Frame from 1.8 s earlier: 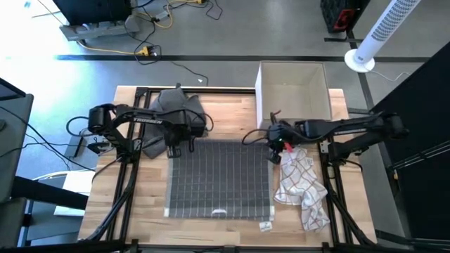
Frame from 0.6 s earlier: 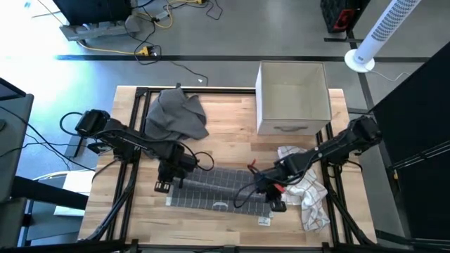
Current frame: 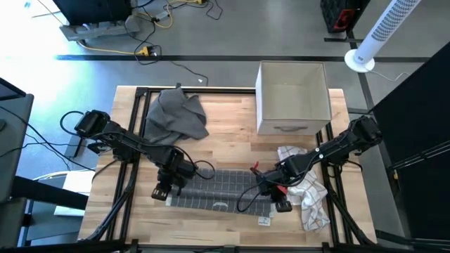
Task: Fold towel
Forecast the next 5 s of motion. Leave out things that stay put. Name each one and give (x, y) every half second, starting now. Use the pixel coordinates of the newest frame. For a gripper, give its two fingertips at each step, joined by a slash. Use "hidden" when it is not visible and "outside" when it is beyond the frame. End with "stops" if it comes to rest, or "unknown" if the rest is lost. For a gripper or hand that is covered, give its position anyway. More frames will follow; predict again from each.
gray checked towel: (220, 192) (220, 192) (220, 191) (216, 188) (207, 181) (203, 178) (203, 178) (203, 178) (204, 178) (226, 172) (233, 168)
left gripper: (172, 195)/(175, 196) (172, 190)/(178, 192) (172, 186)/(182, 187) (171, 182)/(182, 183) (166, 177)/(180, 178) (163, 170)/(177, 171) (161, 161)/(174, 163) (161, 160)/(174, 161) (161, 160)/(174, 161) (172, 158)/(183, 155) (185, 165)/(194, 159)
right gripper: (269, 200)/(273, 199) (268, 195)/(272, 193) (268, 190)/(272, 187) (264, 182)/(268, 178) (255, 168)/(259, 164) (248, 166)/(252, 160) (242, 170)/(246, 162) (242, 170)/(246, 163) (244, 169)/(247, 165) (259, 159)/(262, 155) (257, 153)/(260, 150)

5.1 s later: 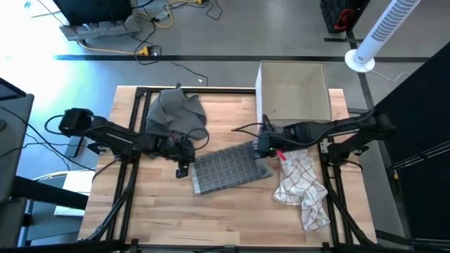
gray checked towel: (233, 167) (225, 174) (217, 176) (215, 174) (214, 173) (214, 173) (214, 172) (213, 170) (212, 168) stops
left gripper: (188, 167)/(195, 160) (193, 169)/(197, 163) (195, 169)/(198, 164) (195, 169)/(198, 164) (190, 162)/(197, 155) (184, 160)/(196, 151) (192, 168)/(202, 162) (194, 167)/(198, 164) (192, 165)/(195, 163) (188, 162)/(197, 159) (187, 173)/(194, 168)
right gripper: (256, 153)/(259, 149) (219, 164)/(222, 161) (197, 171)/(200, 168) (195, 170)/(199, 166) (206, 167)/(213, 162) (226, 167)/(233, 161) (225, 168)/(234, 164) (219, 158)/(228, 157) (221, 157)/(228, 156) (222, 153)/(230, 153) (217, 153)/(224, 153)

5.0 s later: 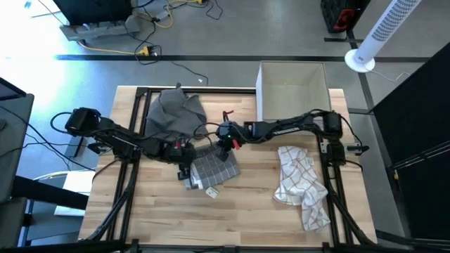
gray checked towel: (210, 167) (205, 167) (203, 167) (202, 167) (202, 167) (202, 167) (217, 167) (230, 161) (232, 159) (231, 158) (230, 147)
left gripper: (187, 173)/(194, 168) (183, 172)/(188, 169) (187, 181)/(192, 176) (186, 183)/(190, 178) (181, 181)/(184, 177) (178, 180)/(181, 176) (194, 182)/(197, 178) (214, 179)/(217, 175) (221, 167)/(224, 163) (224, 153)/(228, 149) (226, 137)/(230, 134)
right gripper: (217, 153)/(224, 153) (219, 152)/(226, 152) (220, 164)/(228, 167) (225, 166)/(235, 170) (233, 161)/(244, 165) (243, 156)/(256, 161) (255, 146)/(269, 154) (264, 139)/(276, 150) (269, 134)/(281, 146) (275, 129)/(286, 143) (278, 124)/(288, 139)

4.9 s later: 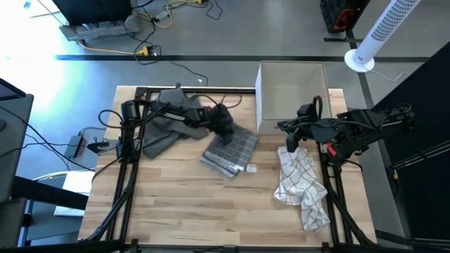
gray checked towel: (230, 150) (228, 137) (227, 130) (227, 130) (231, 124) (237, 115) stops
left gripper: (225, 141)/(229, 137) (228, 124)/(231, 120) (227, 118)/(231, 114) (222, 130)/(228, 125) (225, 134)/(231, 129) (235, 130)/(239, 126) (228, 125)/(237, 120) (214, 122)/(226, 117) (204, 135)/(218, 133) (195, 143)/(207, 143) (178, 147)/(188, 147)
right gripper: (278, 124)/(288, 139) (278, 122)/(287, 138) (279, 120)/(287, 137) (279, 119)/(287, 136) (280, 119)/(288, 136) (279, 119)/(288, 137) (278, 125)/(289, 141) (276, 129)/(290, 145) (276, 136)/(291, 150) (275, 143)/(291, 152) (286, 161)/(296, 159)

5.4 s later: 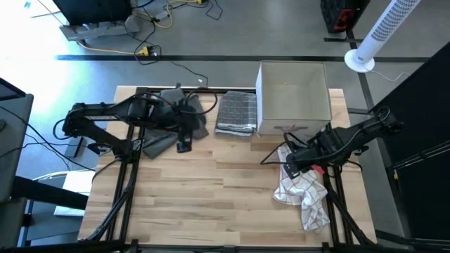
white checked towel: (301, 187) (301, 187) (301, 187) (301, 187) (300, 188) (298, 189) (256, 170) (229, 157) (262, 176) stops
left gripper: (181, 143)/(191, 143) (198, 138)/(207, 136) (193, 148)/(202, 146) (193, 149)/(201, 146) (193, 149)/(200, 146) (193, 149)/(200, 146) (194, 149)/(201, 146) (193, 148)/(200, 145) (193, 148)/(200, 145) (182, 160)/(191, 156) (169, 167)/(177, 162)
right gripper: (286, 169)/(297, 162) (288, 171)/(297, 162) (285, 174)/(295, 165) (285, 174)/(292, 168) (285, 174)/(290, 170) (282, 175)/(286, 171) (257, 156)/(260, 154) (253, 165)/(256, 162) (285, 174)/(292, 172) (274, 169)/(285, 169) (239, 164)/(252, 165)

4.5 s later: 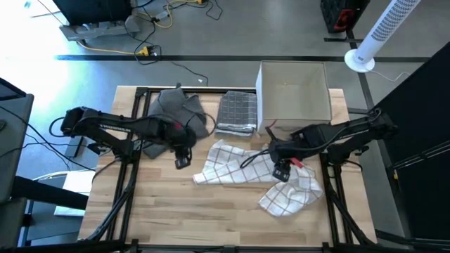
white checked towel: (264, 176) (264, 176) (264, 176) (264, 176) (264, 176) (264, 176) (264, 176) (275, 178) (276, 177) (278, 177) (280, 174)
left gripper: (182, 160)/(191, 156) (169, 167)/(177, 162) (162, 172)/(170, 165) (159, 174)/(168, 168) (157, 176)/(165, 170) (156, 175)/(165, 169) (156, 174)/(165, 168) (164, 167)/(172, 157) (183, 168)/(195, 161) (200, 168)/(214, 164) (217, 173)/(229, 167)
right gripper: (274, 169)/(285, 169) (239, 164)/(252, 165) (217, 164)/(230, 167) (205, 167)/(216, 173) (193, 169)/(202, 179) (197, 176)/(203, 180) (200, 177)/(203, 179) (214, 160)/(217, 162) (255, 161)/(258, 163) (288, 161)/(291, 163) (286, 148)/(289, 150)

